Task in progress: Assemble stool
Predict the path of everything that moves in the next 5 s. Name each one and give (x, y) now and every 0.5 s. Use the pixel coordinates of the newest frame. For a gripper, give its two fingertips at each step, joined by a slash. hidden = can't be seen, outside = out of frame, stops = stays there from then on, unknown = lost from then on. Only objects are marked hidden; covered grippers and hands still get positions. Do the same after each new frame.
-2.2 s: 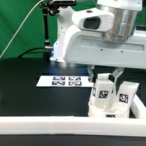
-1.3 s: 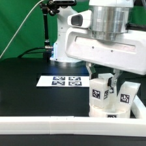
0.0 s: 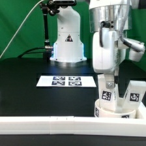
gripper: (114, 84)/(112, 87) (119, 83)/(112, 89) (120, 67)/(119, 73) (112, 70)/(127, 75) (108, 70)/(133, 72) (104, 74)/(134, 74) (102, 77)/(130, 74) (102, 82)/(123, 77) (100, 87)/(116, 81) (100, 89)/(115, 84) (102, 88)/(112, 85)

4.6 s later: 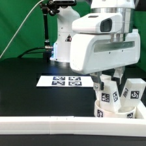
white stool leg: (109, 96) (107, 97) (107, 97) (109, 97) (112, 97) (114, 98) (114, 98) (115, 98) (117, 98) stops
gripper: (100, 89)/(114, 85) (101, 88)/(112, 86) (98, 87)/(112, 87) (102, 86)/(116, 88) (108, 86)/(120, 88) (111, 86)/(118, 89) (112, 86)/(115, 90) (119, 87)/(113, 89) (122, 87)/(114, 89) (122, 86)/(112, 89) (126, 85)/(110, 89)

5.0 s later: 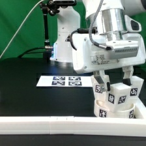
gripper: (126, 85)/(110, 89) (125, 80)/(117, 84) (119, 80)/(126, 82) (113, 81)/(133, 81) (105, 82)/(134, 80) (100, 84)/(129, 82) (103, 84)/(131, 82) (101, 85)/(128, 82) (103, 87)/(126, 82) (102, 87)/(122, 83) (105, 86)/(118, 84)

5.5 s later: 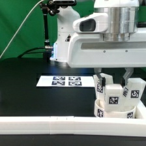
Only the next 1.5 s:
white stool leg: (113, 98) (109, 99) (106, 99) (106, 99)
gripper: (106, 85)/(121, 85) (106, 85)/(119, 88) (101, 84)/(120, 89) (97, 77)/(120, 83)

